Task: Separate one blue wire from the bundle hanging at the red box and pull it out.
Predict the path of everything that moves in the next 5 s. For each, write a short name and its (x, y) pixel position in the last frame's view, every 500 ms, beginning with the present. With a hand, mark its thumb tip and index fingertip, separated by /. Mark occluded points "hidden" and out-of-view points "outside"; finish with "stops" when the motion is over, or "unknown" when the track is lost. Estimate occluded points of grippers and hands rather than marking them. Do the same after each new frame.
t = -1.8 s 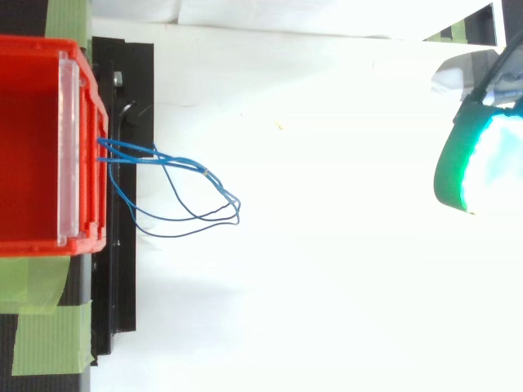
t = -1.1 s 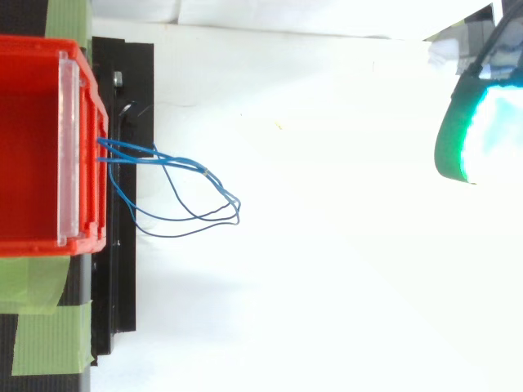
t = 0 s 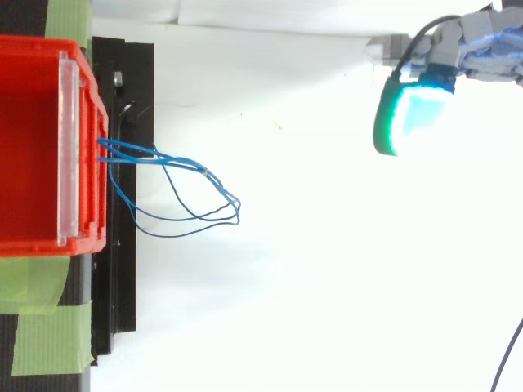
five-fingered robot hand: (521, 200)/(406, 155) (504, 171)/(355, 133) (426, 148)/(318, 110) (348, 125)/(282, 87) (311, 99)/(274, 47) (268, 189)/(217, 119) (254, 236)/(195, 155) (253, 247)/(192, 165) (254, 223)/(196, 143) (249, 209)/(192, 139) (238, 204)/(189, 142)

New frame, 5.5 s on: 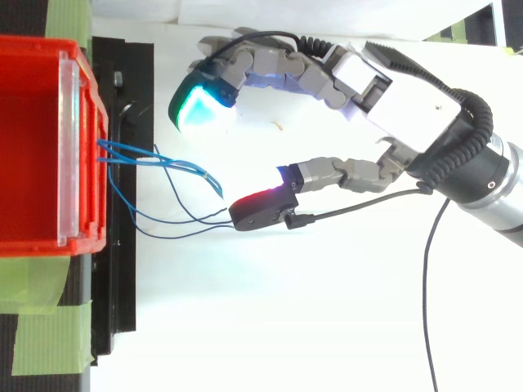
five-fingered robot hand: (227, 199)/(190, 140) (212, 213)/(173, 159) (201, 222)/(161, 172) (203, 228)/(160, 178) (208, 227)/(162, 177) (213, 212)/(166, 162) (224, 197)/(177, 148) (226, 197)/(186, 149) (220, 212)/(186, 163) (214, 216)/(182, 169) (210, 214)/(178, 168)

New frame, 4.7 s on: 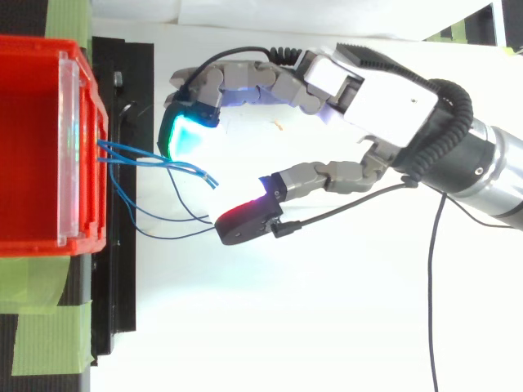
blue wire bundle: (170, 184) (170, 184) (170, 184) (170, 184) (170, 184) (170, 183) (171, 184) (172, 190) (172, 187) (176, 192) (180, 194)
five-fingered robot hand: (212, 214)/(181, 168) (208, 214)/(176, 168) (203, 211)/(175, 171) (198, 208)/(173, 174) (192, 203)/(168, 176) (188, 198)/(164, 177) (190, 201)/(167, 181) (193, 209)/(172, 194) (195, 204)/(177, 190) (202, 206)/(185, 199) (209, 211)/(191, 211)

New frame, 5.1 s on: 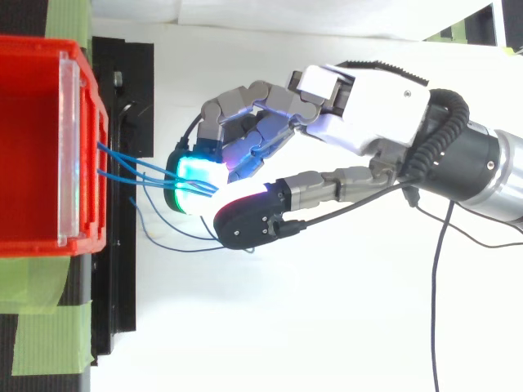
blue wire bundle: (181, 194) (206, 209) (210, 202) (213, 189) (219, 175) (224, 167) stops
five-fingered robot hand: (211, 212)/(192, 213) (218, 218)/(195, 229) (220, 218)/(199, 234) (234, 209)/(212, 219) (251, 199)/(227, 200) (260, 196)/(237, 189) (261, 196)/(238, 188) (261, 198)/(239, 188) (262, 202)/(239, 189) (264, 207)/(239, 188) (265, 199)/(239, 187)

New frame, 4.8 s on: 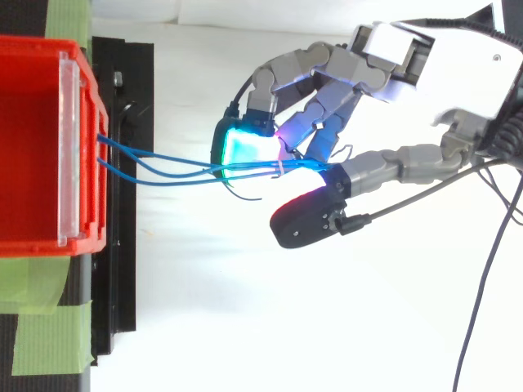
five-fingered robot hand: (266, 208)/(239, 187) (263, 186)/(239, 187) (261, 194)/(239, 190) (261, 203)/(240, 190) (261, 193)/(241, 189) (262, 188)/(241, 185) (263, 193)/(241, 178) (266, 208)/(240, 178) (264, 180)/(240, 177) (262, 173)/(241, 179) (262, 177)/(241, 179)

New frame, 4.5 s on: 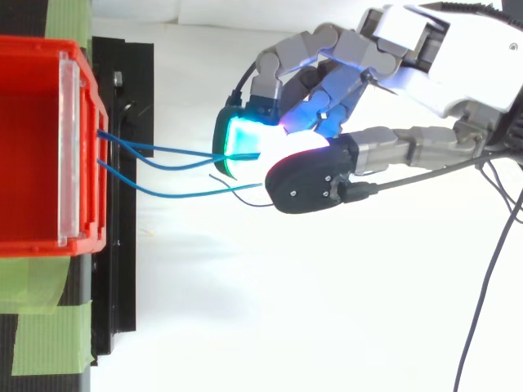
five-fingered robot hand: (262, 173)/(241, 179) (262, 177)/(241, 179) (261, 181)/(241, 179) (260, 185)/(240, 180) (266, 206)/(242, 180) (265, 197)/(242, 180) (264, 197)/(242, 180) (263, 202)/(242, 181) (264, 205)/(242, 181) (266, 203)/(242, 182) (267, 194)/(242, 183)

